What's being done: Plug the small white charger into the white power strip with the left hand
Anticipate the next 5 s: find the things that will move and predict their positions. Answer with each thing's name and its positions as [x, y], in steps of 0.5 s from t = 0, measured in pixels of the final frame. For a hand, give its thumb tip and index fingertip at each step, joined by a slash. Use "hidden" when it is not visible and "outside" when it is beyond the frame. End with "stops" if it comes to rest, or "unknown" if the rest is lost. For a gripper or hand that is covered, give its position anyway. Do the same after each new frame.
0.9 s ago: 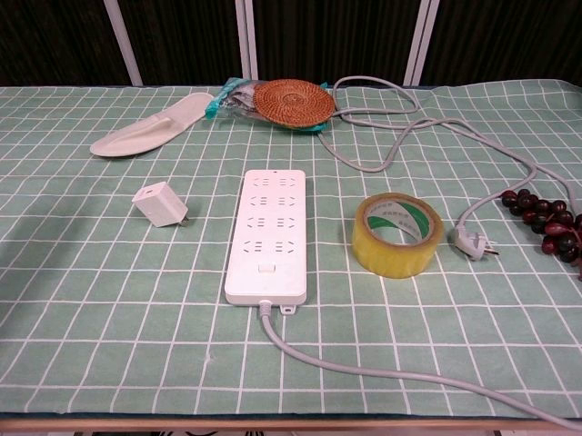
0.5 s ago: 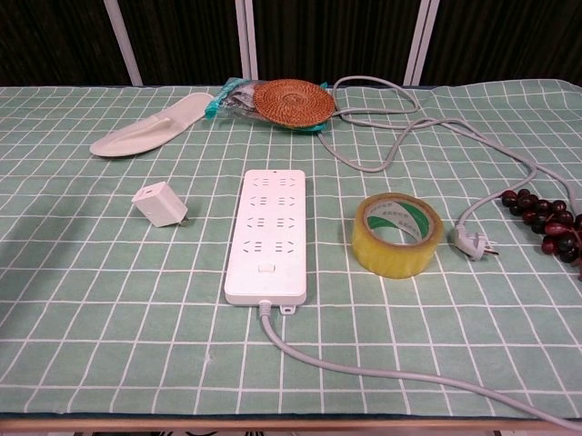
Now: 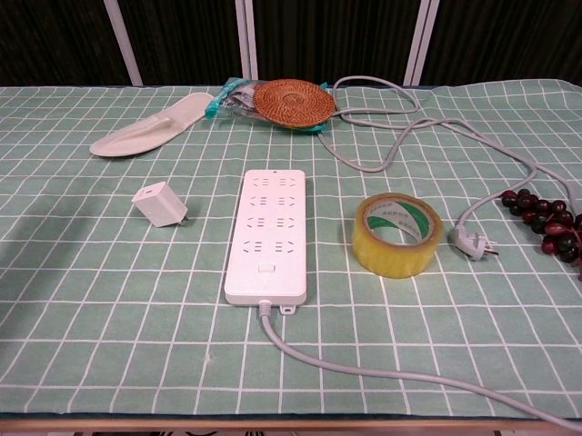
small white charger: [161, 204] [161, 204] [161, 204] [161, 204] [161, 204] [166, 196] [173, 161] [198, 130] [232, 143] [240, 157] [248, 168]
left robot hand: outside [0, 173]/[32, 95] [94, 198]/[122, 139] [145, 207]/[163, 174] [156, 215]/[170, 186] [167, 204]/[176, 180] [175, 168]/[184, 145] [200, 137]/[211, 114] [234, 153]/[249, 126] [240, 169]/[256, 141] [248, 182]/[264, 153]

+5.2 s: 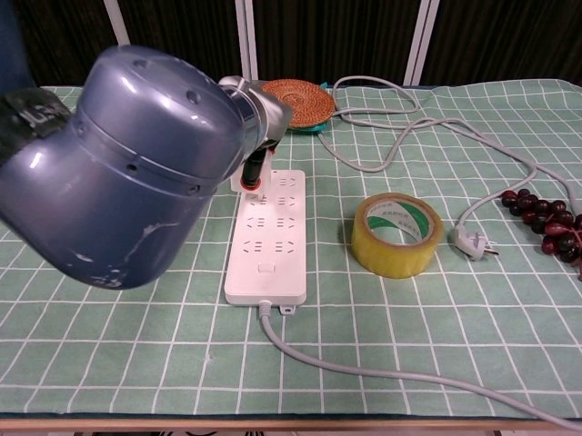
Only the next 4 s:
small white charger: [251, 171] [253, 176] [257, 179] [259, 185] hidden hidden hidden hidden [262, 194]
white power strip: [267, 236] [267, 236] [268, 237] [270, 239] [271, 240] [273, 243] [275, 244] stops
left robot hand: [250, 185]/[266, 156] [252, 190]/[267, 161] [256, 193]/[272, 164] [259, 199]/[274, 170] [261, 205]/[277, 178] [266, 209]/[281, 184] [267, 212]/[283, 187] [265, 215]/[286, 185] [248, 216]/[295, 156]

